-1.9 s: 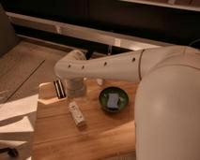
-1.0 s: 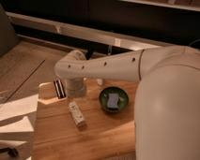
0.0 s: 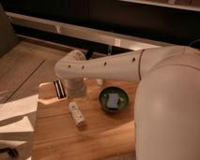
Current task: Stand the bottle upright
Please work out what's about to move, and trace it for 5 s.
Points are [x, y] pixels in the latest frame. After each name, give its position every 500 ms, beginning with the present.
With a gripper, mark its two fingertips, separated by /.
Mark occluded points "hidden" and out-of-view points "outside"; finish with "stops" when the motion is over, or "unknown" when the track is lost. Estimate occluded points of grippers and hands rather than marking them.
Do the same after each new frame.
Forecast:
robot's right gripper: [70, 105]/[89, 103] [70, 103]/[89, 100] [76, 92]/[93, 88] [80, 92]/[98, 88] [71, 96]/[87, 91] [69, 103]/[85, 98] [70, 103]/[85, 98] [63, 101]/[78, 94] [57, 104]/[71, 96] [62, 108]/[76, 99] [63, 111]/[77, 103]

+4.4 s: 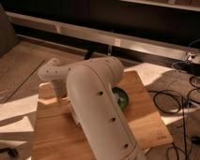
white labeled bottle: [76, 113] hidden hidden hidden hidden [76, 113] [76, 114] [76, 114] [78, 108] [77, 102] [76, 97]
robot's right gripper: [61, 107]/[75, 98] [63, 110]/[77, 102] [65, 111]/[79, 103] [63, 109]/[77, 101] [61, 110]/[75, 102] [62, 111]/[75, 103] [66, 109]/[70, 106] [68, 107]/[71, 106] [70, 100]/[73, 98] [70, 92]/[73, 91] [66, 86]/[69, 84]

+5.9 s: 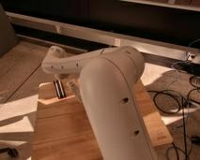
white labeled bottle: [75, 89] [70, 85] [69, 84] [71, 81] [70, 79] [67, 78] [58, 77] [59, 77] [62, 72] [63, 72] [62, 77]
robot's right gripper: [66, 80]/[68, 78] [58, 75]/[60, 73] [56, 72]/[59, 70] [54, 70]/[56, 68] [54, 69]/[56, 66] [53, 68]/[56, 66] [47, 68]/[49, 66] [47, 71]/[49, 69] [52, 64]/[54, 61] [55, 64]/[58, 62] [53, 70]/[55, 68]

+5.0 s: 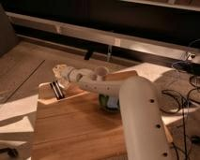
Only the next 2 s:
robot's right gripper: [53, 70]/[55, 68] [49, 75]/[56, 68] [49, 78]/[61, 66] stops

